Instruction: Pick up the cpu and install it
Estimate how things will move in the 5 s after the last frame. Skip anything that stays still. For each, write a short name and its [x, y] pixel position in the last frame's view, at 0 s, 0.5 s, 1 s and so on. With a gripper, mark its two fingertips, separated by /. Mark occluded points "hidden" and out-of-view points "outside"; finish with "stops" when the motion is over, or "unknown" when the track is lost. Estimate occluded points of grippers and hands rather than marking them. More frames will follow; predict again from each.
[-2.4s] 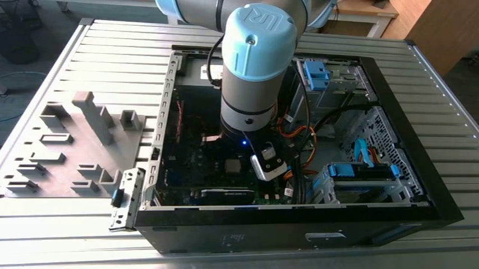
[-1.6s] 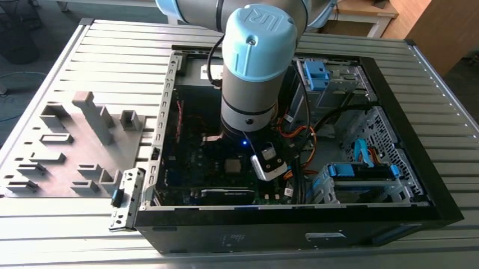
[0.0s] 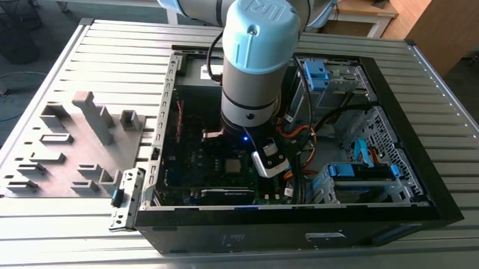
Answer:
gripper: [250, 163]/[226, 162] [250, 162]/[226, 162] [248, 163]/[228, 162] [245, 163]/[231, 162] [245, 162]/[230, 162] [245, 162]/[230, 162] [243, 162]/[228, 162] [243, 162]/[228, 162] [240, 162]/[231, 162] [236, 162]/[235, 162] [236, 162]/[235, 162]

